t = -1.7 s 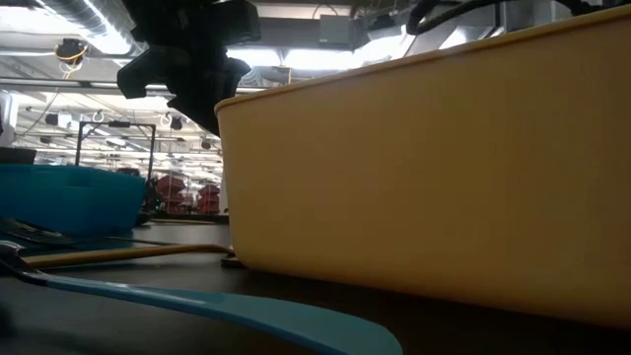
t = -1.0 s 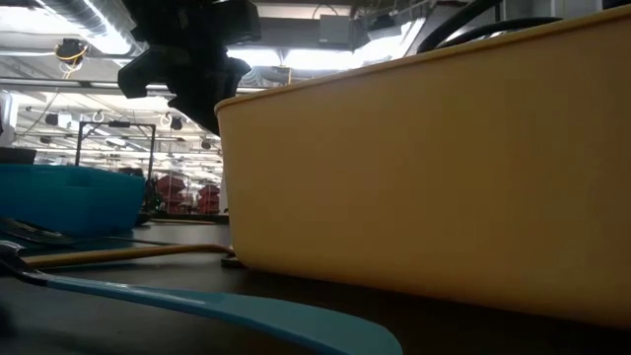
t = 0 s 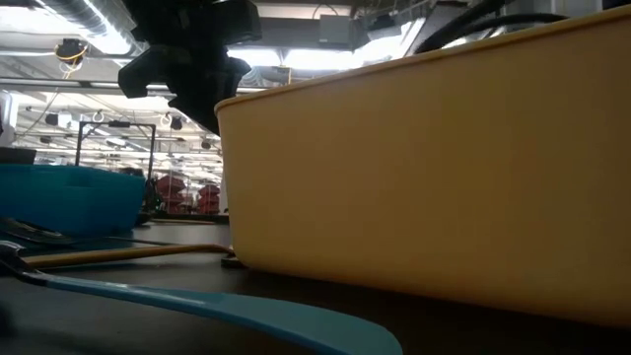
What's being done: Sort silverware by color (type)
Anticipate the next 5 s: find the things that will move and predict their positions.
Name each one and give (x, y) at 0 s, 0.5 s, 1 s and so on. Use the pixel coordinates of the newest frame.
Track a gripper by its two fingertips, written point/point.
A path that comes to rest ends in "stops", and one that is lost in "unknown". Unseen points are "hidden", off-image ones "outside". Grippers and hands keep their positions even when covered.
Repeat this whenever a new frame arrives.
dark metal utensil: hidden hidden hidden (370, 35) (378, 80) hidden hidden hidden hidden hidden hidden
left gripper: (235, 150)/(243, 146) (235, 150)/(243, 146) (235, 150)/(243, 146) (235, 150)/(243, 146) (235, 150)/(243, 146) (235, 150)/(243, 146) (234, 150)/(242, 146) (226, 148)/(235, 145) (178, 137)/(187, 132) (148, 138)/(158, 133) (140, 175)/(152, 170)
right gripper: outside outside outside (388, 57)/(399, 59) (401, 97)/(413, 99) (421, 161)/(433, 163) (434, 202)/(446, 204) (434, 202)/(446, 204) (434, 202)/(446, 204) (434, 202)/(446, 204) (427, 169)/(446, 173)

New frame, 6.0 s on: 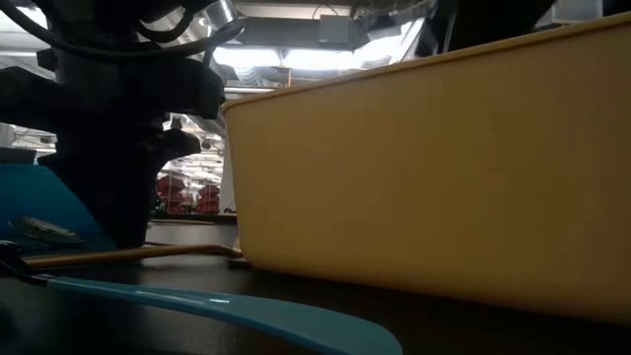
silver spoon: (87, 236) (84, 197) (167, 82) (238, 61) (301, 83) (330, 89) (340, 91) (419, 75) hidden hidden hidden
left gripper: (125, 248)/(139, 245) (117, 206)/(130, 204) (173, 84)/(186, 80) (237, 71)/(249, 68) (283, 103)/(295, 100) (303, 123)/(314, 120) (313, 128)/(324, 125) (380, 106)/(389, 102) (370, 113)/(419, 91) (322, 91)/(351, 77) (274, 69)/(284, 63)
right gripper: (414, 104)/(446, 110) (452, 65)/(471, 71) (483, 17)/(493, 17) outside outside outside outside outside outside outside outside

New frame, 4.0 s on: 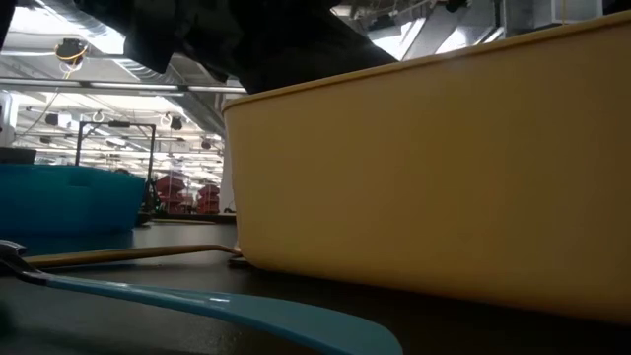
left gripper: (370, 113)/(419, 91) (322, 91)/(351, 77) (274, 69)/(284, 63) (217, 64)/(237, 52) (130, 64)/(158, 50) (12, 71)/(22, 65) outside outside outside outside outside

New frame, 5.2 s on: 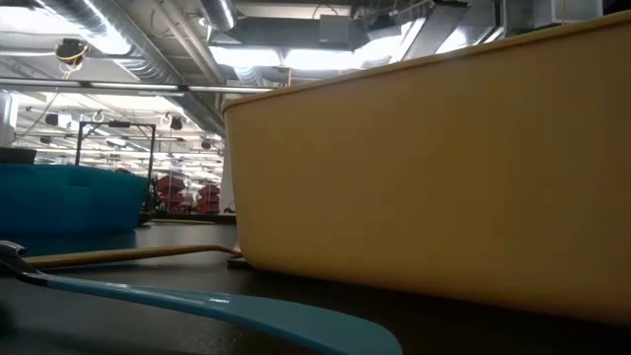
blue-handled spoon: hidden hidden hidden hidden (120, 51) (123, 65) (64, 164) hidden hidden hidden hidden
left gripper: outside outside outside outside (116, 61)/(128, 59) (132, 71)/(140, 69) (79, 167)/(88, 165) (54, 201)/(63, 199) (43, 215)/(56, 213) (41, 215)/(57, 213) (53, 199)/(67, 197)

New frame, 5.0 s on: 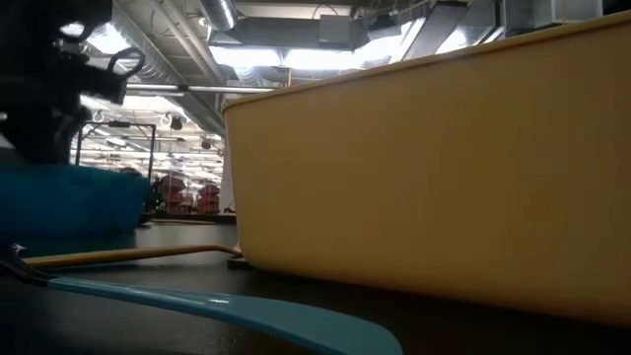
left gripper: (53, 199)/(67, 197) (80, 179)/(90, 177) (103, 168)/(111, 163) (139, 158)/(147, 154) (149, 163)/(155, 159) (140, 177)/(146, 173) (144, 169)/(150, 165) (147, 151)/(159, 147) (126, 114)/(172, 109) (146, 150)/(186, 144) (177, 203)/(201, 197)

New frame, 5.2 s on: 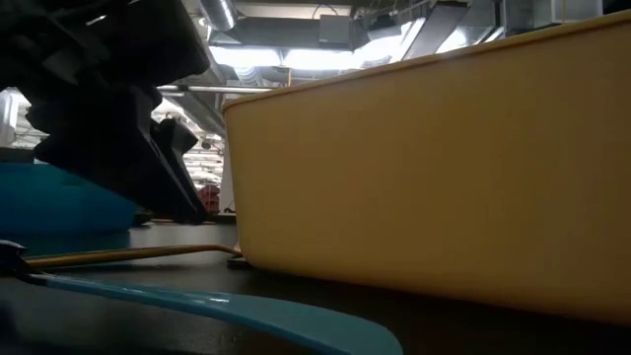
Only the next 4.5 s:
copper-colored utensil: (143, 252) (143, 252) (146, 249) (172, 207) (229, 107) hidden hidden hidden hidden hidden
left gripper: (189, 225)/(207, 218) (189, 255)/(207, 246) (196, 258)/(208, 248) (214, 218)/(224, 210) (253, 121)/(262, 115) (235, 40)/(243, 36) outside outside outside outside

